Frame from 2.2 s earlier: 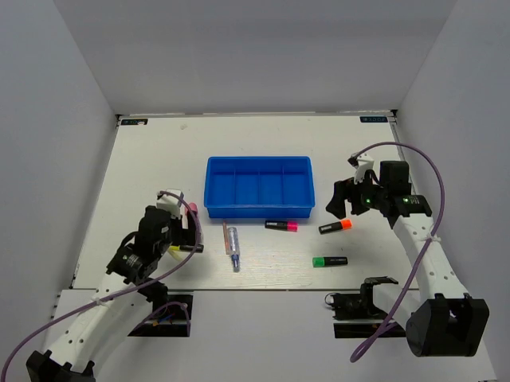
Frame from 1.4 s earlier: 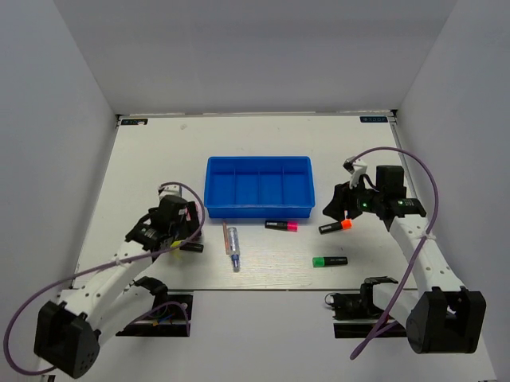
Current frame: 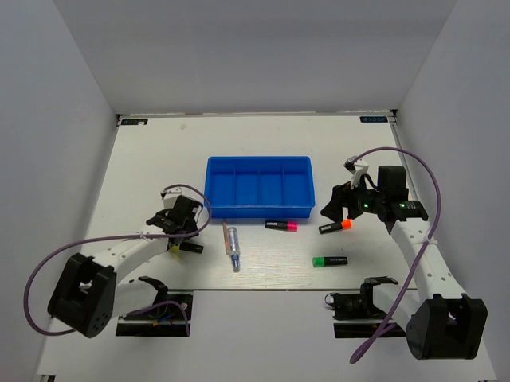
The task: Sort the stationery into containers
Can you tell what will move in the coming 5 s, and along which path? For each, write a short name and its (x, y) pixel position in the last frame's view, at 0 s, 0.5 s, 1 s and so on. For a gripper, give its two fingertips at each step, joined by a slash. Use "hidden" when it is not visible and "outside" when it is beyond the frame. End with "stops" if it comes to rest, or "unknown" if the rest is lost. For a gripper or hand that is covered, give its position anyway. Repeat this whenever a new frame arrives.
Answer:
blue divided tray: (260, 187) (260, 187) (260, 187) (266, 183) (270, 179) stops
pink-capped clear tube: hidden (204, 177) (212, 179) (222, 179) (228, 179) (228, 181) hidden hidden hidden hidden (227, 181)
robot's left gripper: (173, 234)/(189, 229) (178, 194)/(195, 189) (202, 198)/(217, 194) (214, 192)/(229, 188) (211, 194)/(232, 189) (214, 187)/(229, 185) (213, 182)/(229, 181) (221, 172)/(236, 172) (218, 172)/(233, 173) (215, 172)/(238, 176) (215, 183)/(215, 183)
robot's right gripper: (321, 211)/(337, 203) (320, 212)/(336, 203) (321, 213)/(337, 204) (320, 214)/(336, 205) (320, 214)/(336, 205) (320, 214)/(336, 205) (320, 214)/(336, 205) (320, 214)/(336, 205) (320, 215)/(336, 205) (320, 215)/(336, 205) (329, 213)/(329, 213)

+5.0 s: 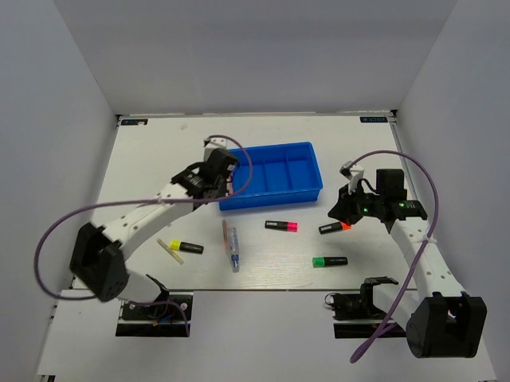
yellow-capped highlighter: (186, 247) (186, 247) (186, 247) (191, 239) (213, 202) (241, 176) (253, 176) (255, 181) stops
pink-capped highlighter: (281, 226) (281, 226) (281, 226) (281, 226) (281, 226) (281, 226) (281, 226) (281, 226) (281, 226) (281, 227) (277, 214)
robot's left gripper: (215, 183)/(215, 183) (176, 252)/(186, 244) (181, 251)/(191, 240) (185, 245)/(190, 239) (203, 203)/(210, 198) (249, 169)/(257, 167) (243, 175)/(262, 171) (225, 189)/(245, 187) (179, 232)/(205, 232) (168, 240)/(194, 238) (166, 243)/(192, 241)
robot's right gripper: (329, 213)/(329, 213) (321, 221)/(326, 215) (316, 227)/(323, 214) (318, 229)/(324, 213) (317, 236)/(321, 218) (314, 232)/(314, 230) (313, 239)/(316, 222) (303, 236)/(302, 218) (295, 232)/(294, 213) (283, 233)/(282, 220) (287, 235)/(286, 230)

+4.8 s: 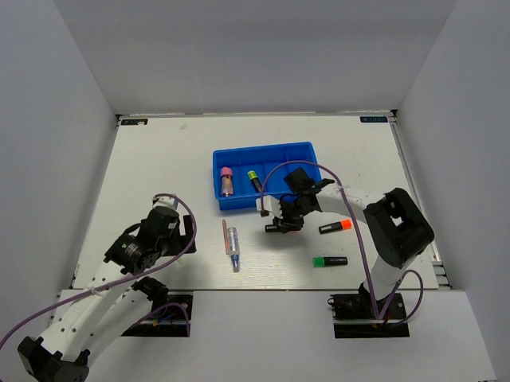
pink-capped highlighter: (281, 228) (271, 196) (260, 165) (255, 163) (249, 177) (246, 181) stops
orange-capped highlighter: (335, 227) (335, 227) (335, 227) (335, 227) (335, 227) (335, 227) hidden (335, 227) (335, 227) (336, 229) (322, 201)
robot's left gripper: (166, 244)/(192, 242) (166, 244)/(193, 242) (169, 247)/(195, 245) (160, 253)/(182, 244) (160, 258)/(181, 246) (171, 250)/(175, 248) (170, 253)/(193, 244) stops
robot's right gripper: (283, 231)/(282, 225) (275, 210)/(275, 203) (253, 149)/(258, 146) (254, 164)/(260, 163) (247, 180)/(262, 175) (291, 190)/(291, 190) (325, 238)/(322, 228) (336, 228)/(331, 217) (339, 232)/(331, 217) (336, 237)/(331, 226) (332, 232)/(330, 227)

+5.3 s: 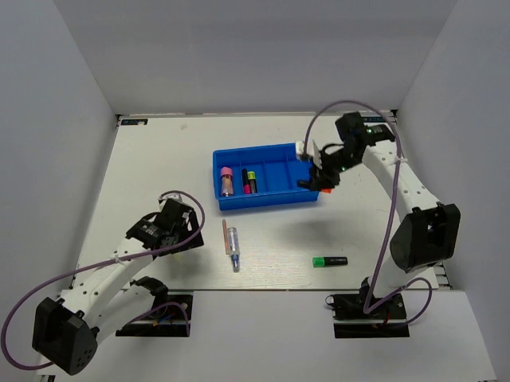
orange-capped highlighter: (315, 186) (265, 165) (261, 173) (261, 180) stops
green-capped highlighter: (330, 261) (330, 261) (330, 261) (330, 261) (330, 261) (330, 261) (330, 262) (329, 264) (327, 264) (326, 261) (300, 248)
robot's left gripper: (175, 248)/(199, 242) (183, 248)/(206, 245) (187, 246)/(207, 244) (225, 238)/(225, 238) (286, 230)/(298, 248) (320, 237)/(327, 250) (327, 250)/(333, 261) (330, 259)/(337, 272) (331, 260)/(338, 276) (331, 260)/(335, 267) (298, 247)/(303, 253)
robot's right gripper: (309, 189)/(309, 184) (259, 165)/(263, 162) (254, 169)/(261, 167) (266, 175)/(266, 175) (330, 210)/(330, 210) (365, 218)/(365, 218) (373, 228)/(373, 228) (369, 221)/(369, 221) (355, 222)/(372, 212) (354, 221)/(371, 210) (349, 222)/(373, 209)

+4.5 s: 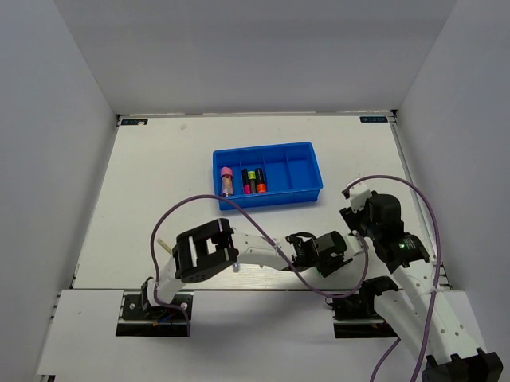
green-capped highlighter: (327, 261) (301, 248) (280, 238) hidden (257, 170) (257, 174) (257, 180) stops
robot's left gripper: (331, 260)/(335, 267) (298, 247)/(303, 253) (283, 229)/(288, 234) (265, 167)/(273, 169) (254, 166)/(262, 167) (249, 173)/(260, 174) (247, 175)/(254, 176) (154, 248)/(174, 234) (156, 259)/(170, 242) (164, 257)/(173, 246) (164, 255)/(173, 245)
robot's right gripper: (354, 221)/(371, 210) (349, 222)/(373, 209) (349, 222)/(373, 209) (355, 219)/(359, 217) (351, 220)/(351, 220) (339, 230)/(353, 220) (326, 224)/(326, 224) (275, 225)/(279, 217) (237, 229)/(249, 219) (231, 236)/(247, 226) (229, 241)/(242, 234)

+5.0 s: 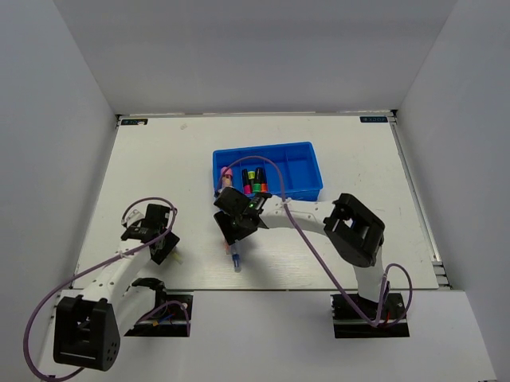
clear bottle with blue tip: (234, 249) (238, 248) (243, 239) (248, 228) (269, 177) (278, 159) (279, 169) (275, 175) (279, 176) stops
thin orange pen: (226, 237) (198, 234) (190, 233) (184, 231) (183, 231) (183, 231) (183, 231) (183, 231) (183, 231) (183, 231) hidden
thin pale yellow pen: (170, 251) (170, 251) (170, 251) (170, 251) (171, 250) (175, 247) (174, 250) (173, 254) (188, 218) (269, 170) (301, 163)
robot's left gripper: (164, 255)/(173, 245) (164, 256)/(173, 245) (165, 254)/(174, 244) (166, 252)/(175, 242) (168, 250)/(176, 241) (173, 246)/(174, 244) (174, 249)/(175, 247) (171, 251)/(172, 250) (179, 217)/(181, 216) (277, 160)/(278, 160) (303, 161)/(305, 161)
robot's right gripper: (228, 241)/(241, 234) (231, 241)/(242, 235) (235, 240)/(242, 236) (236, 229)/(242, 223) (273, 165)/(281, 160) (270, 145)/(278, 142) (271, 161)/(279, 159) (270, 169)/(282, 166) (287, 169)/(287, 169) (322, 194)/(322, 194) (334, 199)/(334, 199)

